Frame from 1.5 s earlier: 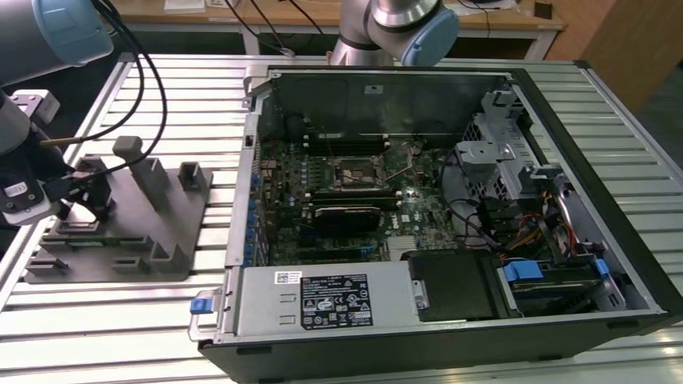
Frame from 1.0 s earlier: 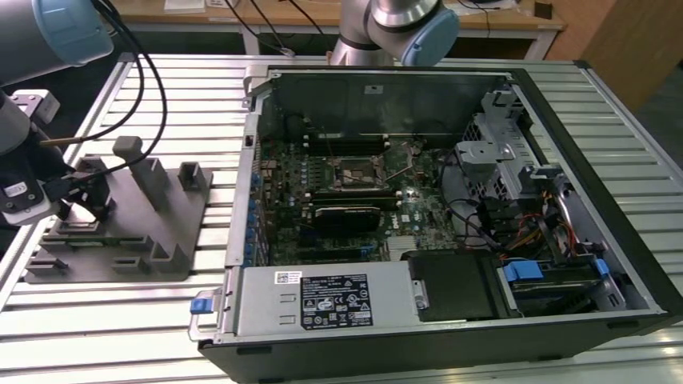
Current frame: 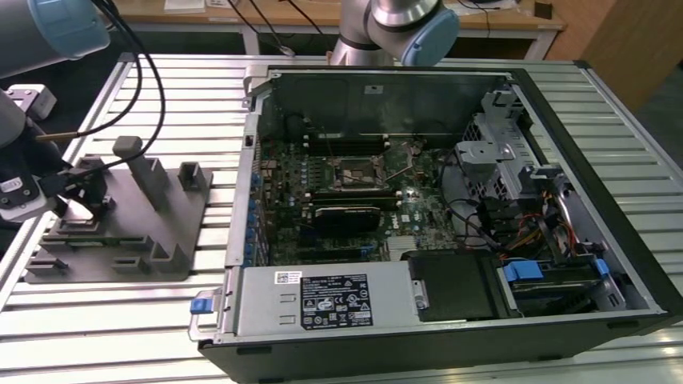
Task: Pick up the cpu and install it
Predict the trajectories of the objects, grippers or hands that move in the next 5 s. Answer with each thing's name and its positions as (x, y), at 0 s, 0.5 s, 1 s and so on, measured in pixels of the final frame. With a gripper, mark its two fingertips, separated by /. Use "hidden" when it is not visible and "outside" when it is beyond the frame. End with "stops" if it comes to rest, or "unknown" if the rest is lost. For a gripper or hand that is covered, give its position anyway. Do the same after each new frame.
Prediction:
silver square CPU: (81, 210) (78, 207) (75, 204) (71, 200) (67, 196) (63, 192) (59, 188) (55, 184) (51, 180) (47, 177) (43, 173)
gripper: (100, 211)/(70, 212) (98, 209)/(67, 209) (96, 206)/(65, 207) (93, 203)/(62, 204) (90, 199)/(58, 200) (86, 195)/(54, 196) (83, 191)/(50, 191) (79, 186)/(46, 187) (75, 182)/(42, 183) (72, 178)/(38, 179) (69, 175)/(35, 175)

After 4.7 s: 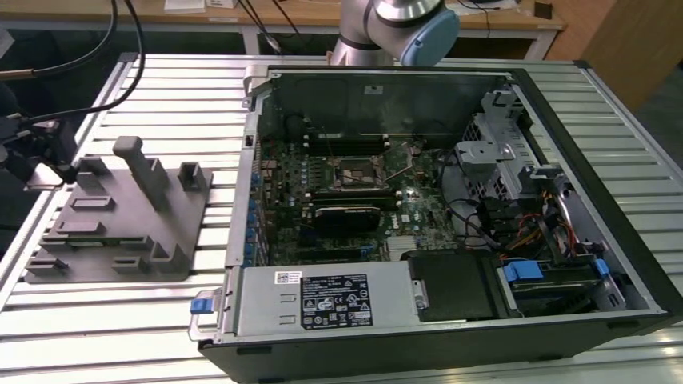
silver square CPU: (46, 175) (42, 172) (38, 168) (34, 163) (29, 158) (25, 151) (20, 146) (15, 141) (11, 135) (7, 129) (3, 124)
gripper: (71, 177)/(37, 177) (68, 173)/(34, 174) (66, 170)/(31, 170) (62, 165)/(27, 165) (58, 160)/(22, 160) (54, 154)/(17, 154) (50, 149)/(13, 149) (47, 144)/(9, 144) (43, 139)/(5, 140) (39, 134)/(0, 134) (35, 127)/outside

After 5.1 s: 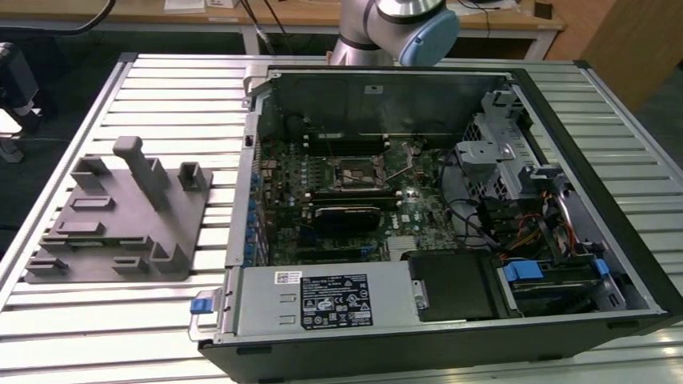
silver square CPU: (2, 123) (1, 121) (0, 119) (1, 117) (3, 117) (8, 117) (14, 117) (19, 117) (25, 117) (31, 116) (36, 116)
gripper: (34, 126)/outside (30, 122)/outside (29, 120)/outside (30, 120)/outside (33, 120)/outside (39, 120)/outside (45, 120)/(5, 120) (52, 120)/(12, 120) (57, 120)/(18, 120) (63, 120)/(23, 120) (68, 119)/(29, 120)

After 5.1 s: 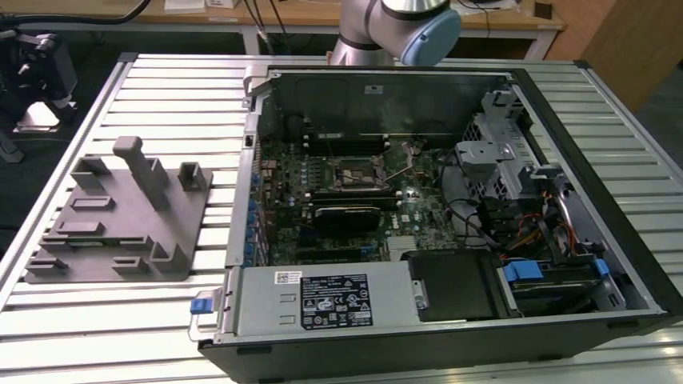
silver square CPU: (37, 116) (43, 116) (48, 116) (52, 116) (56, 115) (59, 115) (63, 115) (66, 114) (68, 114) stops
gripper: (69, 119)/(30, 120) (74, 119)/(34, 120) (78, 119)/(39, 120) (82, 119)/(43, 120) (86, 119)/(47, 119) (89, 119)/(50, 119) (92, 119)/(53, 119) (95, 119)/(56, 119) (97, 118)/(58, 119) stops

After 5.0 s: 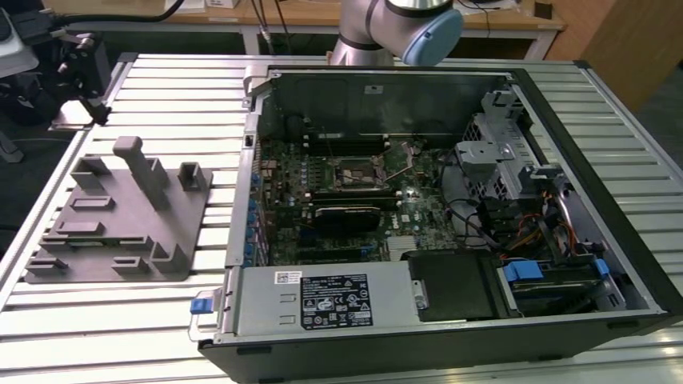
silver square CPU: (73, 114) (74, 113) (75, 113) (77, 113) (79, 113) (81, 113) (82, 113) (84, 112) stops
gripper: (101, 118)/(62, 118) (103, 118)/(64, 118) (104, 117)/(66, 118) (106, 117)/(67, 117) (107, 117)/(68, 117) (109, 116)/(70, 117) (110, 116)/(71, 116) (111, 116)/(73, 116) stops

